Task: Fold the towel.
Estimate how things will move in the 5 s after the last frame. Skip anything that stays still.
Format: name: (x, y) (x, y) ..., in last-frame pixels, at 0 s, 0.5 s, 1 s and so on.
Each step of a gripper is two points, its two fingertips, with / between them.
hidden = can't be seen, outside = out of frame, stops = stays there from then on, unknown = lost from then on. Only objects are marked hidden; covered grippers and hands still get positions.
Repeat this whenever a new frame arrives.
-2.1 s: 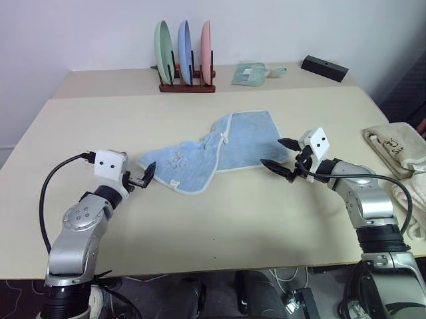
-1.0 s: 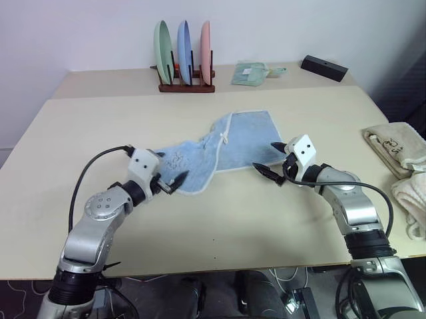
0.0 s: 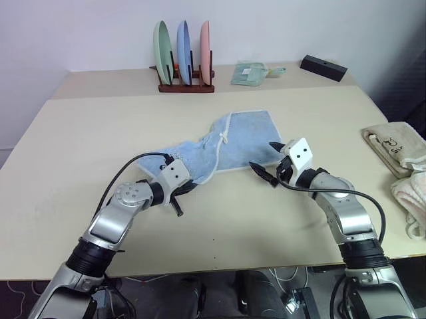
light blue towel: (216, 151) (205, 157) (190, 167) (189, 168) (189, 168) (189, 147) (176, 53) (193, 161) (193, 169) (189, 170) (185, 170)
left gripper: (194, 181)/(198, 183) (155, 186)/(160, 190) (118, 200)/(124, 203) (119, 199)/(124, 201) (120, 202)/(125, 205) (109, 165)/(115, 167) (64, 24)/(70, 24) (108, 181)/(113, 183) (108, 184)/(115, 186) (104, 174)/(110, 176) (91, 171)/(107, 175)
right gripper: (249, 161)/(269, 143) (247, 157)/(263, 134) (245, 148)/(253, 121) (239, 140)/(239, 118) (239, 130)/(239, 120) (253, 103)/(253, 100) (293, 15)/(294, 9) (286, 160)/(286, 158) (279, 155)/(279, 152) (265, 139)/(265, 136) (263, 132)/(267, 122)

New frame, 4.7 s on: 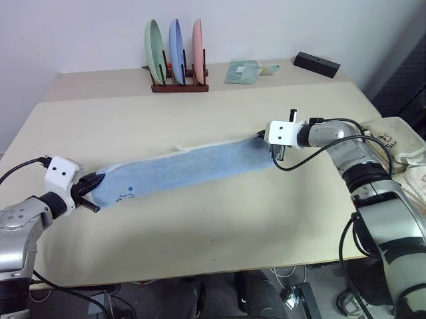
light blue towel: (186, 169) (185, 171) (185, 173) (186, 171) (187, 170) (200, 169) (217, 169) (222, 170) stops
left gripper: (100, 172)/(106, 174) (85, 170)/(107, 175) (83, 163)/(115, 171) (130, 165)/(156, 180) (177, 167)/(197, 189) (184, 167)/(204, 190) (189, 163)/(208, 185) (187, 161)/(206, 182) (179, 163)/(200, 182) (174, 163)/(196, 181) (166, 180)/(190, 192)
right gripper: (257, 135)/(258, 132) (268, 131)/(273, 115) (280, 129)/(292, 106) (273, 144)/(277, 123) (266, 159)/(261, 141) (282, 159)/(280, 153) (284, 155)/(283, 150) (271, 154)/(272, 146) (260, 159)/(266, 148) (246, 164)/(250, 157) (241, 159)/(250, 147)

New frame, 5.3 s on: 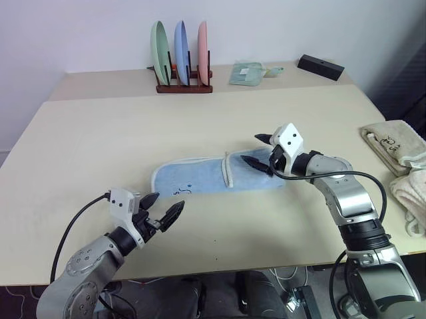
light blue towel: (220, 172) (219, 172) (217, 172) (196, 169) (194, 169) (195, 173) (196, 173) (196, 174) stops
left gripper: (160, 193)/(184, 201) (157, 187)/(174, 192) (157, 178)/(164, 185) (161, 165)/(165, 171) (206, 168)/(211, 170) (210, 175)/(223, 185) (183, 159)/(195, 168) (170, 157)/(175, 160) (171, 165)/(176, 169) (164, 163)/(169, 166) (177, 169)/(182, 174)
right gripper: (240, 156)/(254, 136) (237, 159)/(253, 135) (235, 160)/(252, 136) (234, 162)/(250, 137) (235, 163)/(251, 139) (237, 163)/(254, 140) (225, 153)/(232, 142) (216, 153)/(218, 149) (214, 165)/(218, 158) (215, 172)/(221, 161) (206, 188)/(203, 183)

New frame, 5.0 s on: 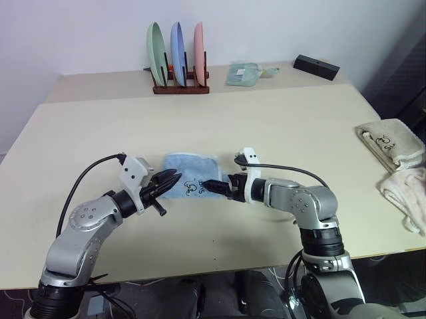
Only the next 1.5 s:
light blue towel: (194, 176) (215, 171) (326, 156) (329, 161)
left gripper: (177, 169)/(182, 174) (178, 169)/(182, 173) (200, 159)/(204, 163) (208, 163)/(212, 167)
right gripper: (206, 188)/(203, 183) (229, 178)/(227, 175) (336, 172)/(335, 167) (342, 167)/(341, 162)

